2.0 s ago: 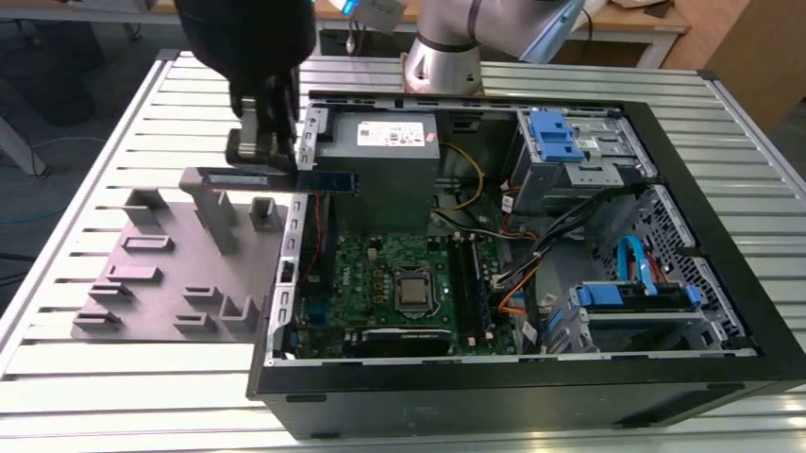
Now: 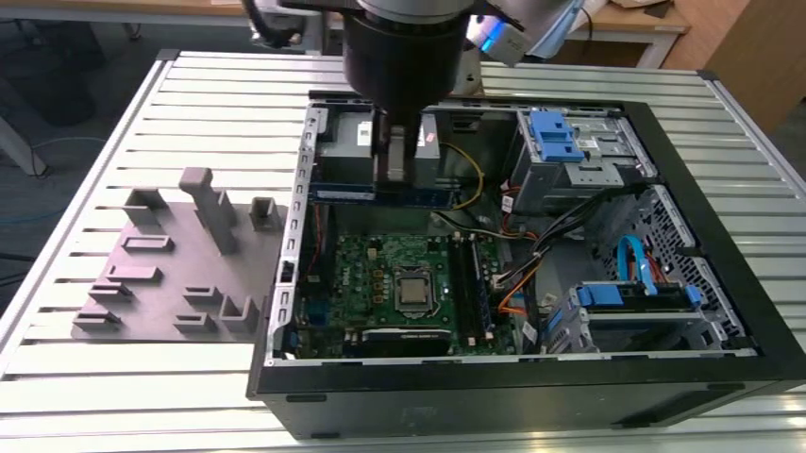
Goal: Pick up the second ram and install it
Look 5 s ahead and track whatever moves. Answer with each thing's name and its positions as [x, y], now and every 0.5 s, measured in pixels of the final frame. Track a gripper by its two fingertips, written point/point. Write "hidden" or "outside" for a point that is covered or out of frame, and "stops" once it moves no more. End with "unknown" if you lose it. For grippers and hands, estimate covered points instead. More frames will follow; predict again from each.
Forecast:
blue RAM stick: [382, 195] [403, 198] [425, 201] [447, 203] [463, 206] [477, 209] [487, 214] [492, 220] [494, 225] [478, 232] [470, 239]
gripper: [388, 199]/[388, 200] [412, 202]/[412, 203] [436, 204]/[436, 205] [455, 207]/[455, 208] [470, 210]/[470, 211] [482, 214]/[483, 214] [494, 218]/[494, 218] [497, 223]/[497, 224] [497, 229]/[497, 229] [479, 234]/[479, 235] [472, 241]/[472, 242]

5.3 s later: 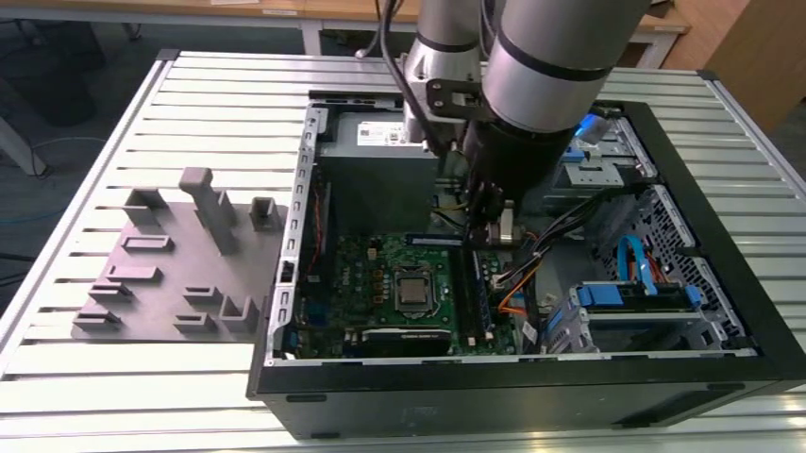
blue RAM stick: [467, 243] [462, 250] [458, 255] stops
gripper: [469, 245]/[469, 246] [464, 252]/[464, 253] [459, 259]/[459, 259] stops

